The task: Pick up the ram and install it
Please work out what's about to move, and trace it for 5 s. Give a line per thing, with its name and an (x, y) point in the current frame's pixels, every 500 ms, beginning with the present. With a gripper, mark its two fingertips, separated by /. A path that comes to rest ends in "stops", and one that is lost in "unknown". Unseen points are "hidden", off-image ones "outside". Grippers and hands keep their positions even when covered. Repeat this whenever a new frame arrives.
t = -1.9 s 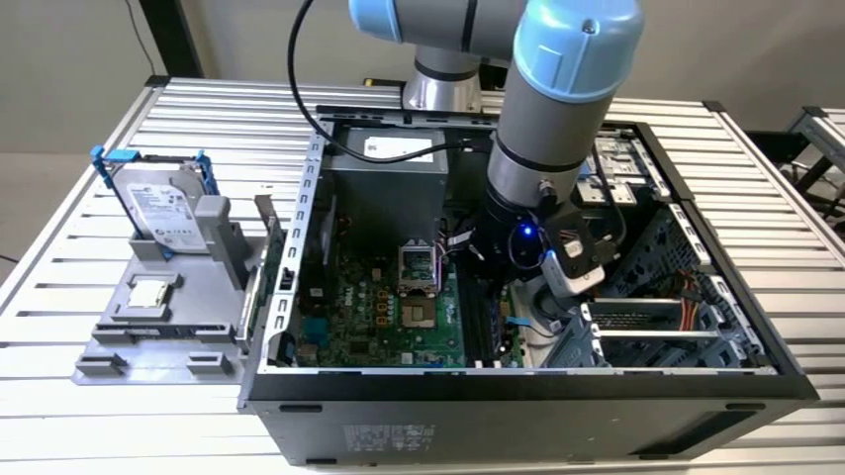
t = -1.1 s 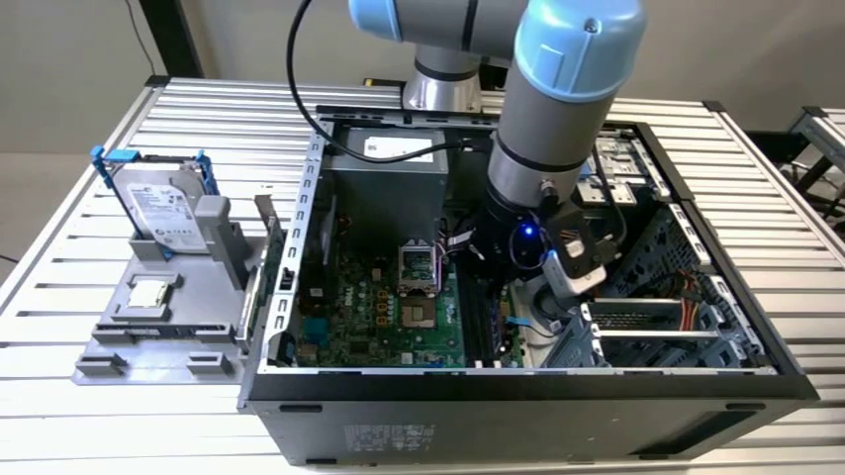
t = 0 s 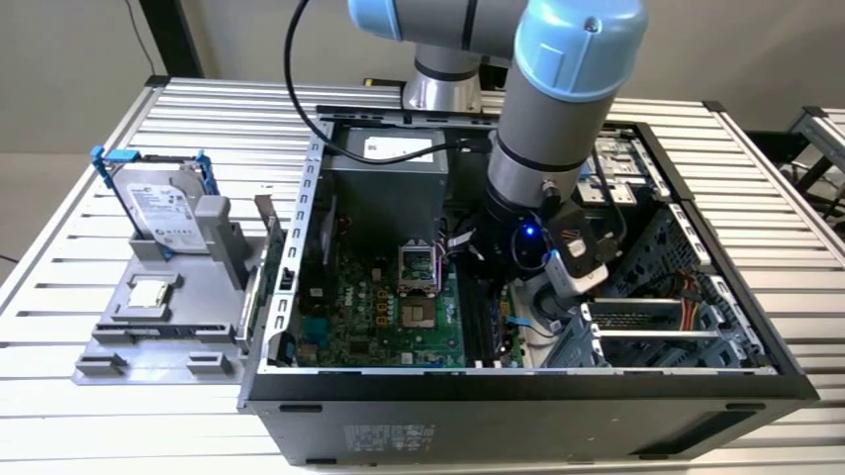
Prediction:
gripper: (491, 292)/(491, 292) (490, 292)/(490, 292) (490, 293)/(490, 293) (489, 294)/(489, 294) (488, 295)/(488, 295) (488, 295)/(488, 295) (516, 291)/(463, 291) (525, 289)/(455, 290) (529, 279)/(458, 280) (534, 270)/(460, 270) (505, 274)/(487, 274)

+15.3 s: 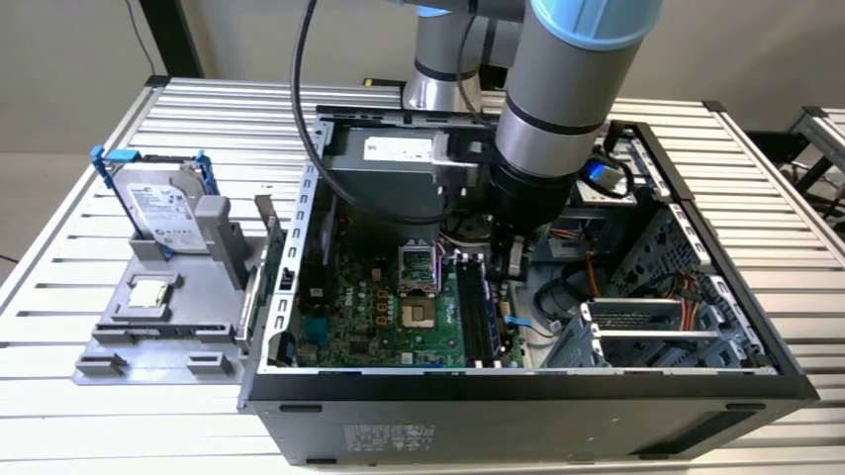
gripper: (493, 277)/(493, 277) (493, 278)/(493, 278) (493, 278)/(493, 278) (493, 279)/(493, 279) (493, 279)/(493, 279) (493, 281)/(493, 281) (494, 287)/(494, 287) (493, 290)/(493, 290) (492, 292)/(492, 292) stops

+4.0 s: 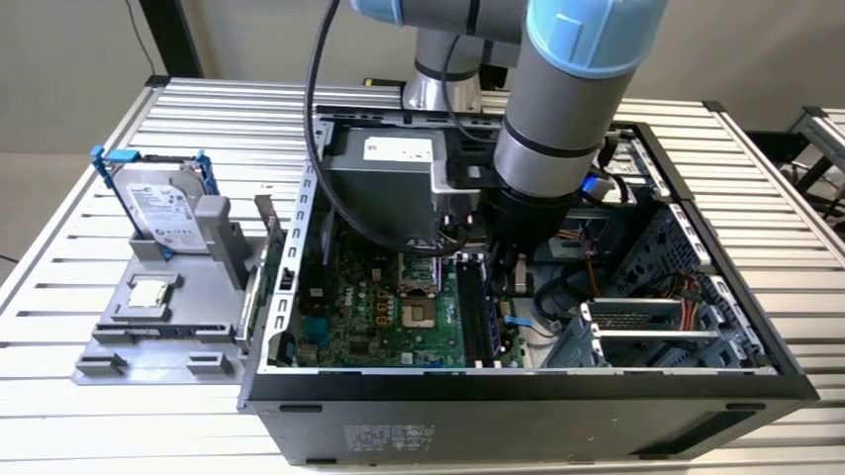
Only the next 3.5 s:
gripper: (492, 292)/(492, 292) (492, 293)/(492, 293) (491, 297)/(491, 297) (490, 300)/(490, 300) (492, 293)/(492, 293) (496, 282)/(496, 282) (500, 270)/(500, 270) (505, 259)/(505, 259)

